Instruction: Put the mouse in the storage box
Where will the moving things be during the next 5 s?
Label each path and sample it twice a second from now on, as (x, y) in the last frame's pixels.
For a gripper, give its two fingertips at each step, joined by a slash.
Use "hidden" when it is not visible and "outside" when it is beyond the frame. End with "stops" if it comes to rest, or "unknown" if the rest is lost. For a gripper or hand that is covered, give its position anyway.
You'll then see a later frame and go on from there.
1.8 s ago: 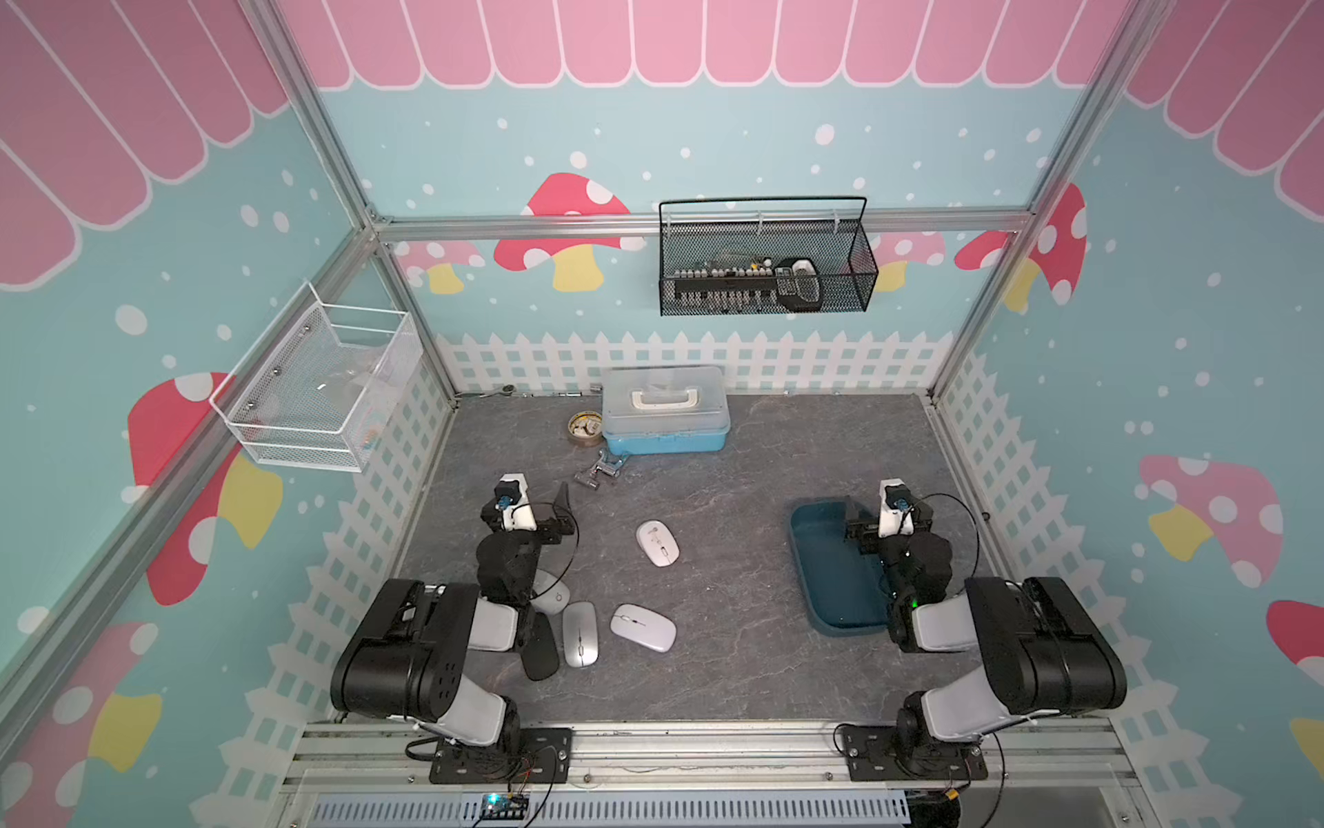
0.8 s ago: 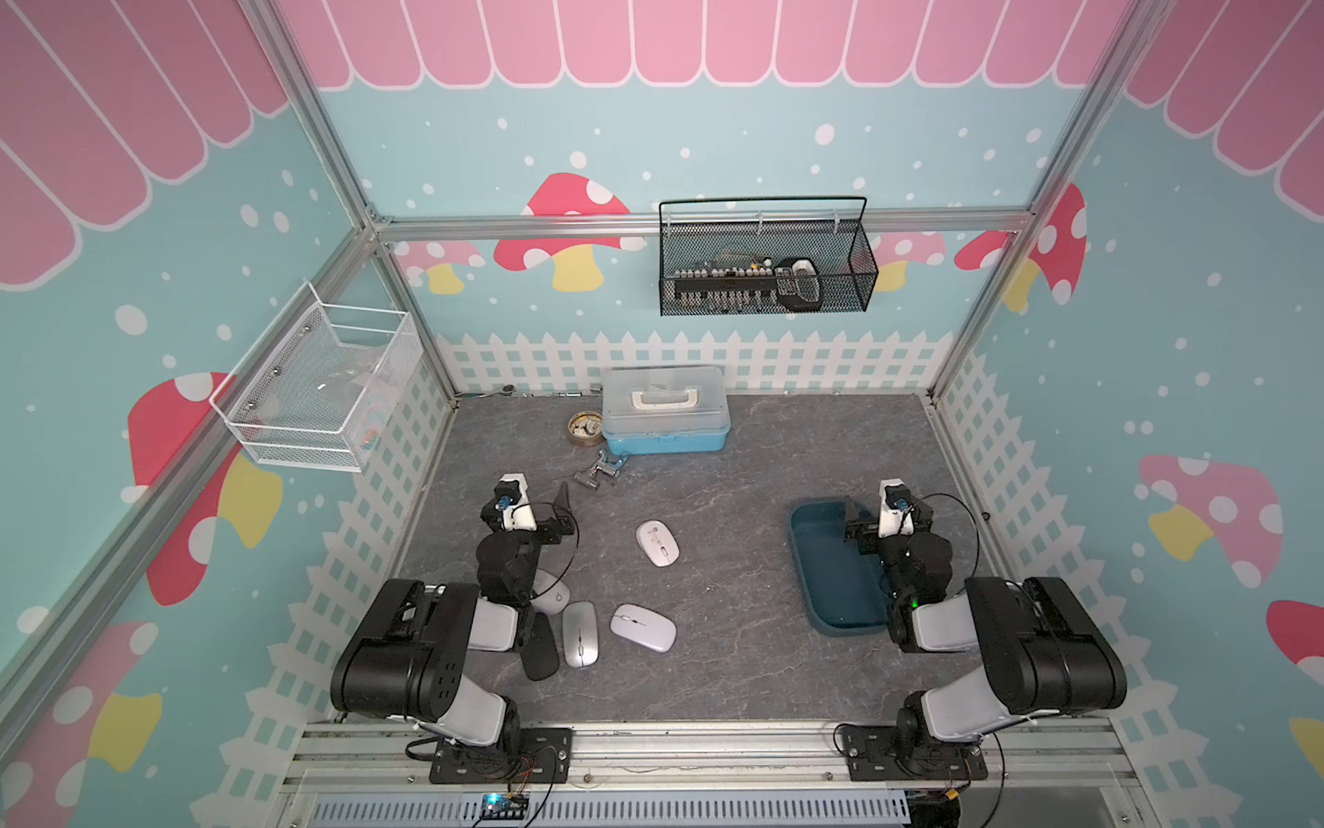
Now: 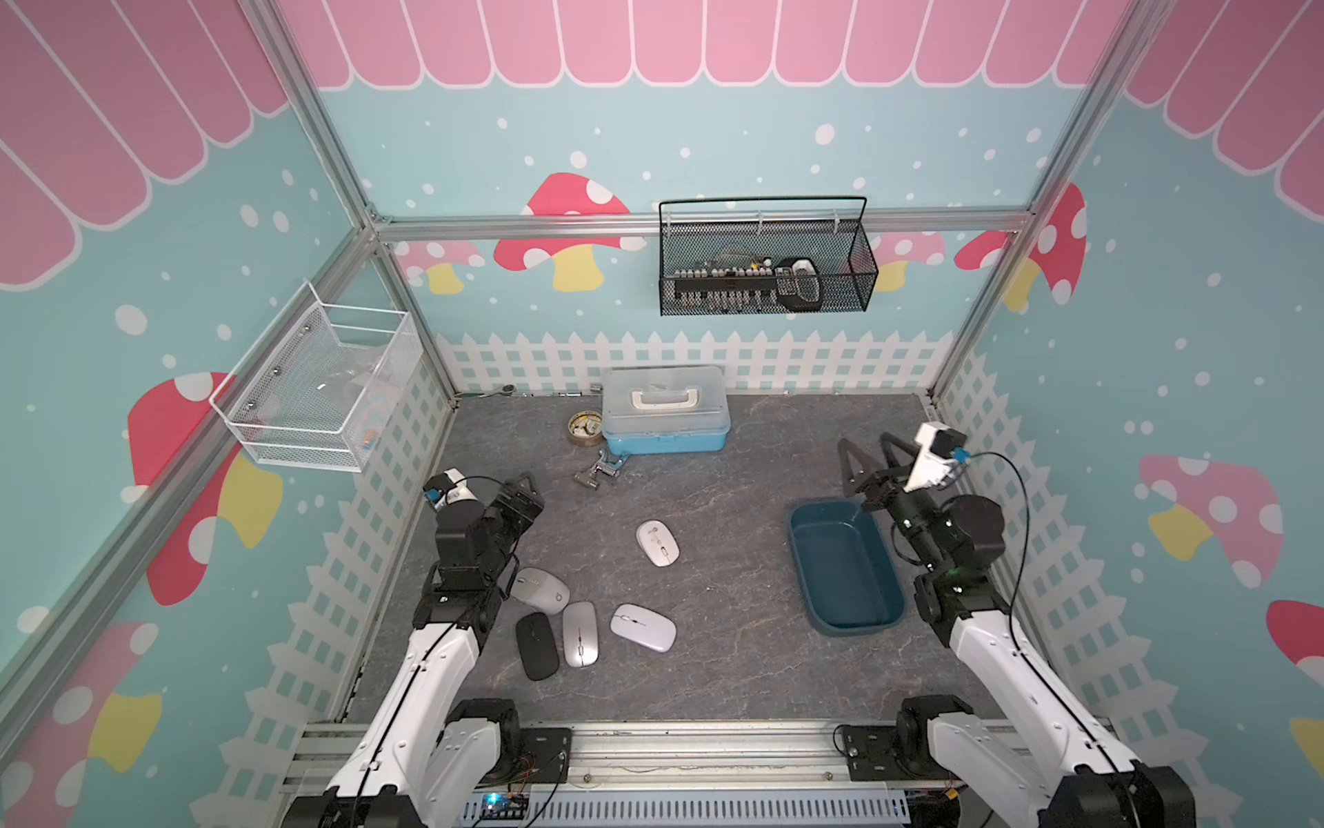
grey mouse: (540, 590) (540, 590) (540, 590) (540, 590) (540, 590) (544, 590) (559, 563) (646, 548) (717, 537) (725, 544) (726, 544)
robot's left gripper: (501, 506)/(530, 475) (526, 581)/(558, 540) (492, 597)/(517, 547) (522, 612)/(552, 564) (524, 608)/(554, 566) (530, 606)/(556, 573) (546, 569)/(570, 545) (682, 497)/(710, 514) (714, 529)/(729, 568) stops
robot's right gripper: (841, 441)/(880, 436) (762, 542)/(795, 529) (760, 551)/(794, 539) (758, 554)/(792, 542) (757, 555)/(791, 543) (758, 556)/(792, 544) (758, 559)/(792, 547) (750, 530)/(775, 518) (751, 538)/(762, 520) (714, 558)/(727, 546) (701, 561)/(711, 555)

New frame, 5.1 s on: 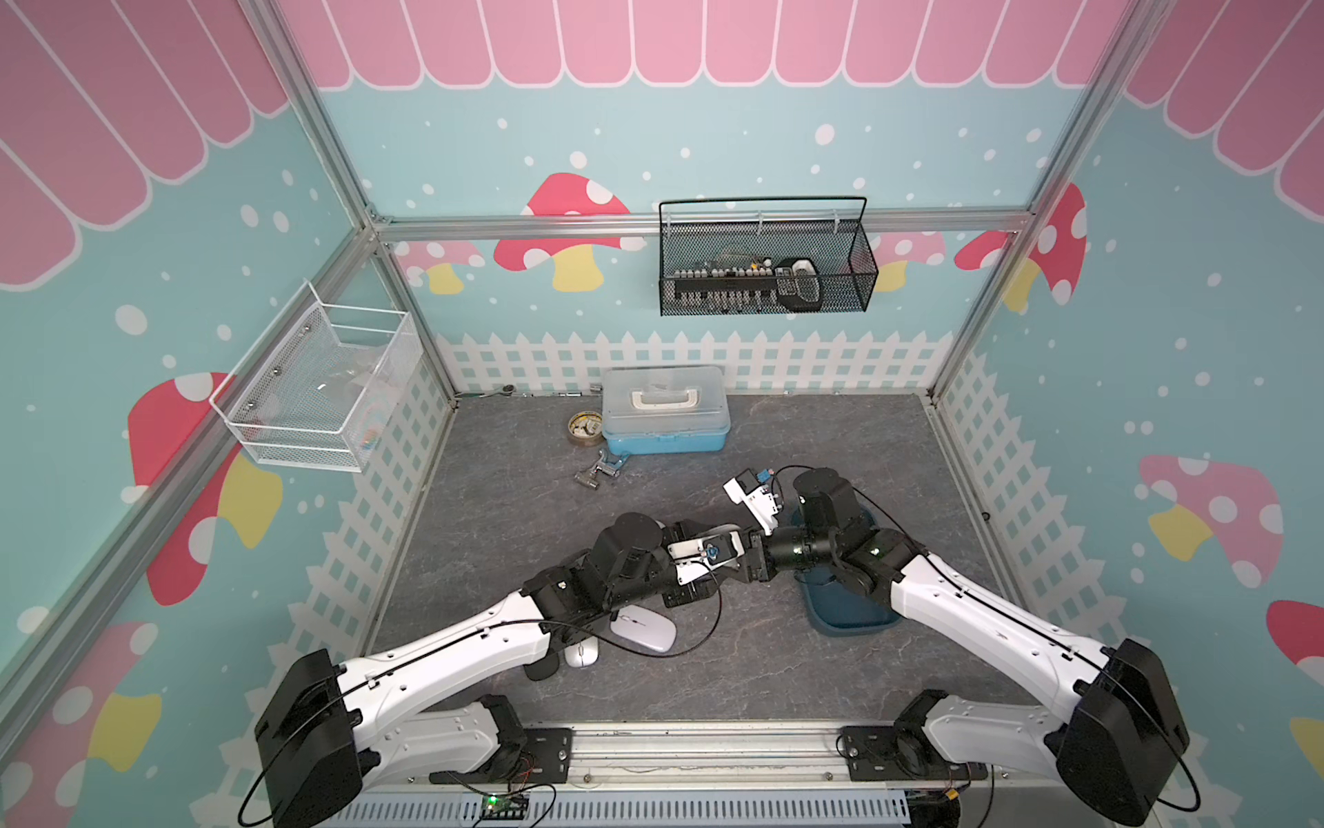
grey mouse: (726, 544) (730, 528) (766, 533) (802, 539) (825, 542) stops
robot's left gripper: (716, 532)/(730, 572) (664, 519)/(709, 563) (589, 580)/(630, 569) (589, 607)/(632, 590) (585, 611)/(627, 590) (578, 607)/(617, 581) (593, 588)/(634, 563) (650, 546)/(696, 526) (639, 555)/(685, 537) (643, 552)/(680, 541) (652, 550)/(680, 546)
robot's right gripper: (700, 561)/(710, 555) (713, 534)/(725, 531) (829, 514)/(844, 521) (811, 542)/(824, 551) (804, 532)/(824, 544) (822, 512)/(861, 531) (819, 493)/(859, 508) (806, 507)/(844, 519) (801, 510)/(838, 521) stops

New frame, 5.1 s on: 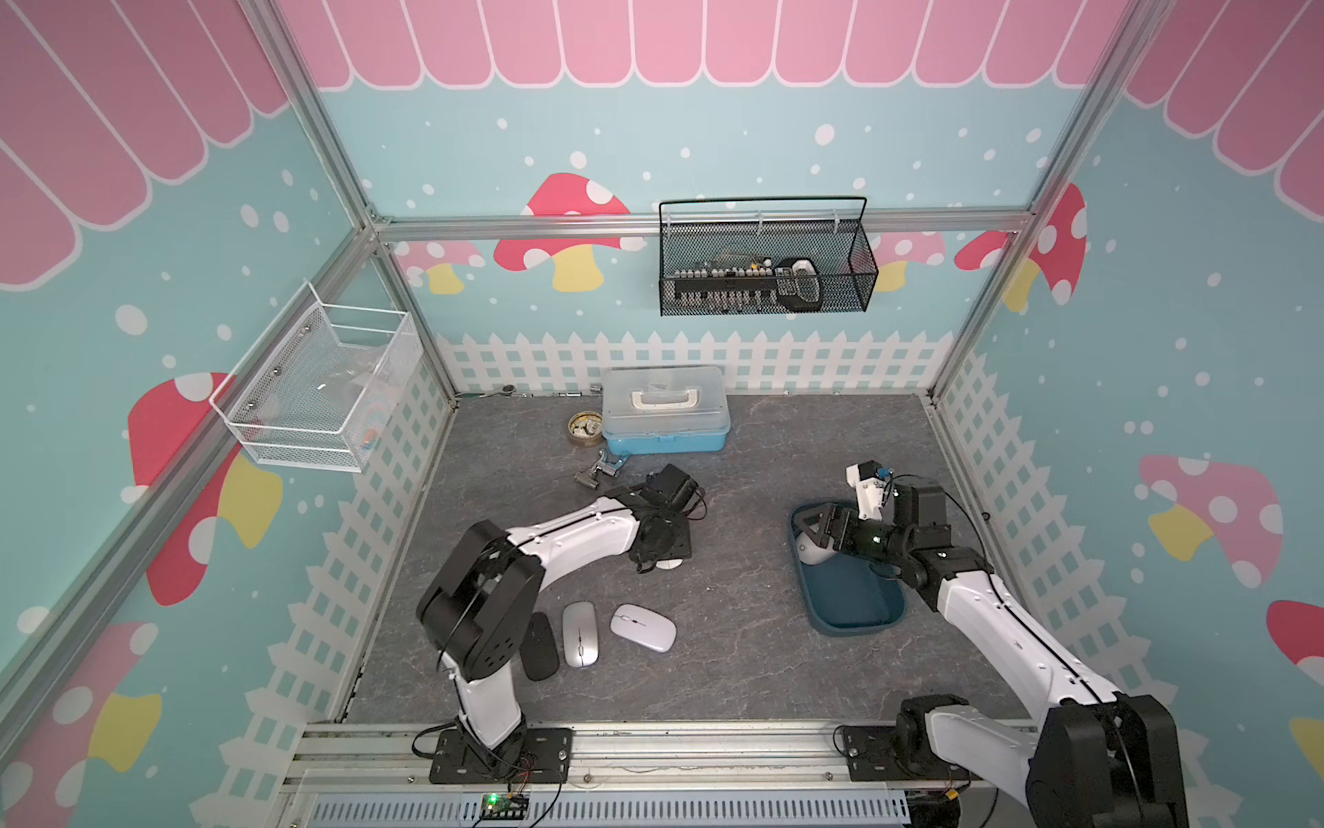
white mouse: (666, 546) (679, 527) (685, 518) (688, 520) (705, 521) (776, 509) (848, 533) (836, 571) (832, 587) stops
robot's left gripper: (657, 549)/(685, 546) (679, 519)/(704, 540) (675, 518)/(698, 545) (675, 522)/(697, 549) (650, 526)/(694, 564) (614, 542)/(663, 566) (603, 543)/(655, 560) (611, 550)/(663, 568) (615, 554)/(666, 572) (615, 554)/(666, 572) (600, 570)/(650, 567)
robot's right gripper: (796, 518)/(824, 526) (733, 527)/(745, 520) (691, 529)/(705, 521) (668, 530)/(677, 527) (679, 523)/(690, 519) (760, 504)/(772, 505) (831, 525)/(845, 530) (816, 571)/(828, 575) (812, 572)/(828, 578) (816, 570)/(847, 582) (826, 543)/(864, 556)

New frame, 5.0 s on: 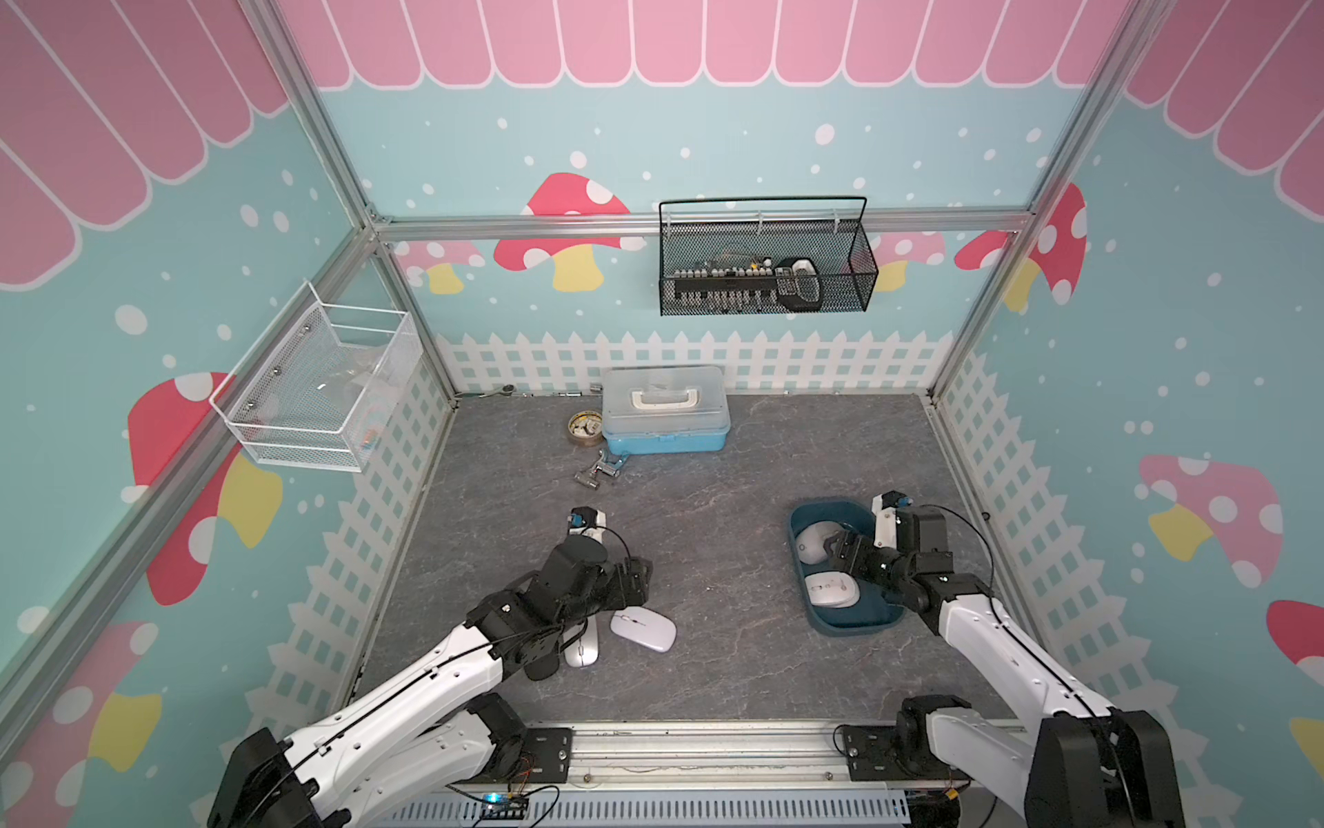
flat pale lilac mouse: (643, 627) (643, 627) (643, 627) (645, 626) (654, 620) (657, 617) (659, 617) (661, 597) (672, 540) stops
robot's left gripper: (600, 570)/(650, 567) (615, 616)/(656, 593) (620, 654)/(666, 618) (619, 656)/(665, 621) (627, 615)/(675, 591) (639, 613)/(687, 605) (648, 618)/(674, 617) (654, 585)/(683, 587) (662, 546)/(690, 560) stops
robot's right gripper: (826, 543)/(864, 556) (824, 530)/(860, 541) (820, 533)/(855, 544) (820, 534)/(855, 544) (820, 536)/(855, 546) (819, 540)/(853, 550) (818, 541)/(852, 551) (802, 539)/(828, 548) (740, 542)/(754, 536) (687, 539)/(700, 535) (661, 553)/(672, 552)

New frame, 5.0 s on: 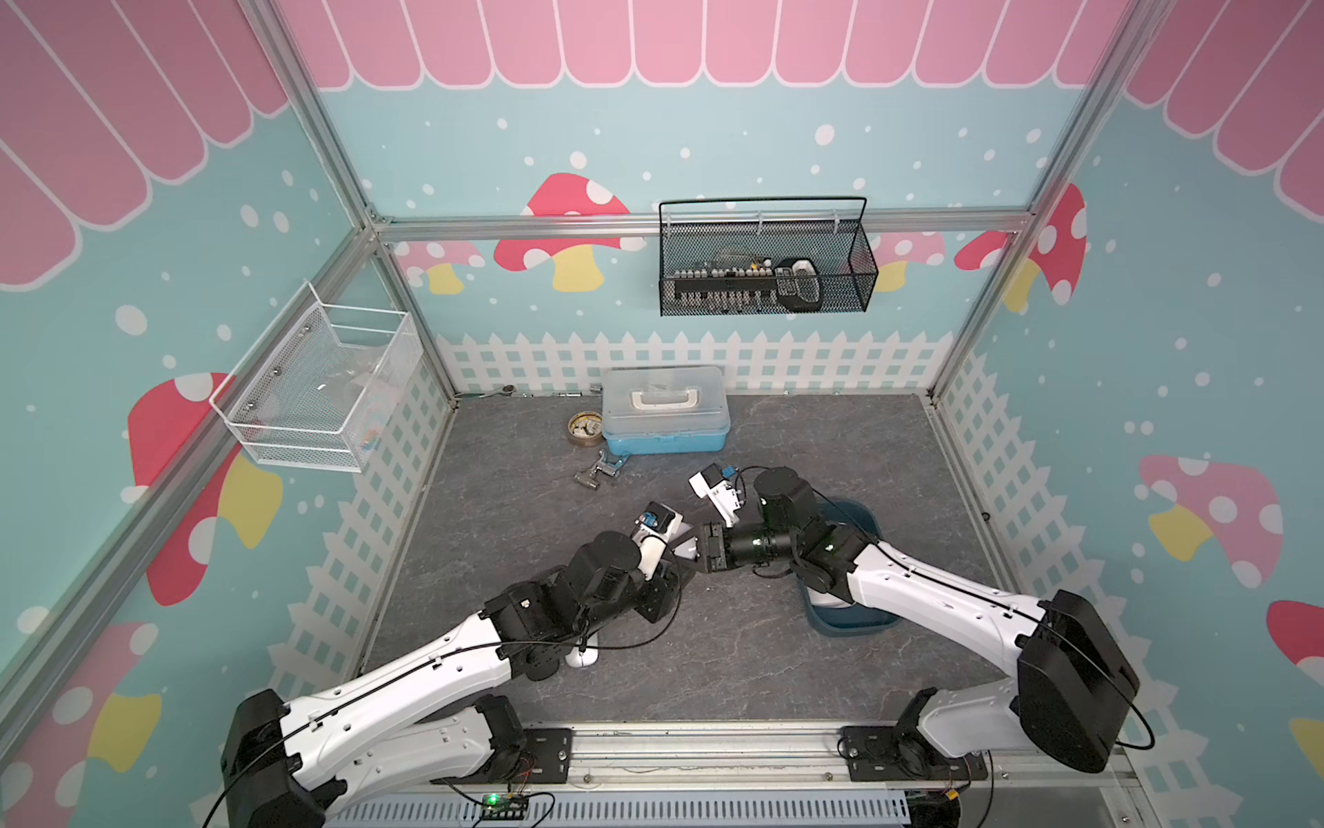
flat pale lilac mouse: (679, 542) (692, 543) (771, 520) (825, 536) (832, 562) stops
silver mouse: (579, 633) (579, 633) (579, 633) (579, 633) (579, 633) (579, 633) (579, 633) (579, 633) (584, 633) (601, 627) (672, 584)
robot's left gripper: (666, 552)/(692, 570) (655, 544)/(703, 577) (624, 554)/(675, 569) (601, 575)/(653, 572) (589, 607)/(639, 592) (588, 614)/(637, 596) (573, 629)/(622, 604) (563, 629)/(612, 603) (562, 632)/(610, 609) (587, 629)/(616, 619) (656, 595)/(685, 598)
robot's right gripper: (662, 553)/(672, 552) (661, 553)/(669, 552) (751, 501)/(760, 504) (823, 524)/(835, 528) (819, 551)/(830, 556) (815, 551)/(837, 560) (839, 539)/(883, 555) (836, 526)/(876, 540) (830, 534)/(869, 548) (828, 537)/(865, 551) (808, 537)/(832, 552)

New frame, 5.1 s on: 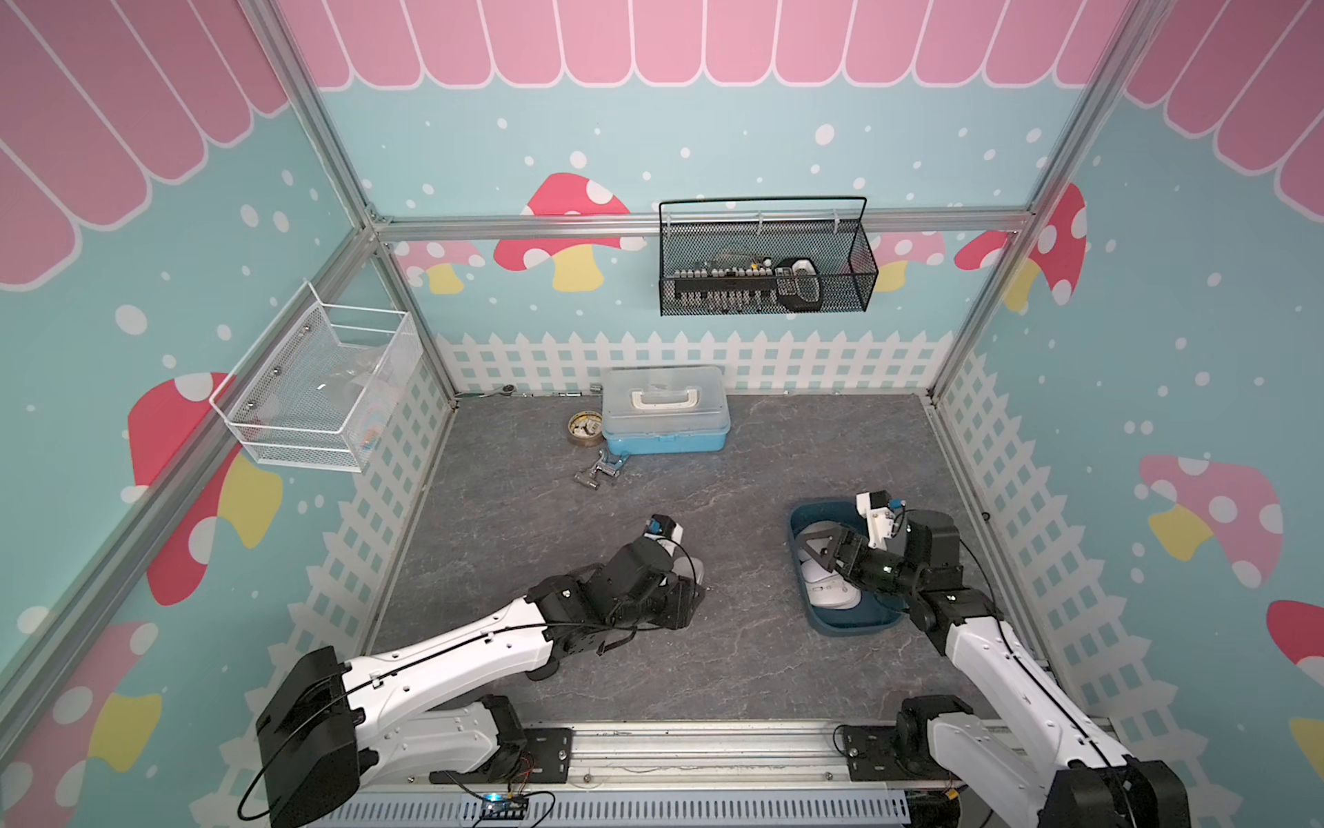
silver mouse: (683, 578) (734, 578) (734, 577) (755, 554) (810, 519) (836, 537) (830, 544) stops
robot's left gripper: (674, 587)/(702, 594) (722, 578)/(747, 601) (721, 574)/(747, 597) (695, 573)/(742, 608) (588, 603)/(633, 592) (572, 625)/(622, 605) (554, 618)/(602, 589) (522, 635)/(567, 594) (515, 652)/(559, 610) (529, 661)/(575, 625) (541, 650)/(574, 625)
robot's right gripper: (799, 539)/(820, 552) (737, 548)/(750, 552) (717, 577)/(726, 579) (712, 563)/(718, 564) (826, 499)/(833, 505) (831, 527)/(839, 534) (832, 519)/(859, 539) (845, 504)/(874, 522) (835, 516)/(862, 534) stops

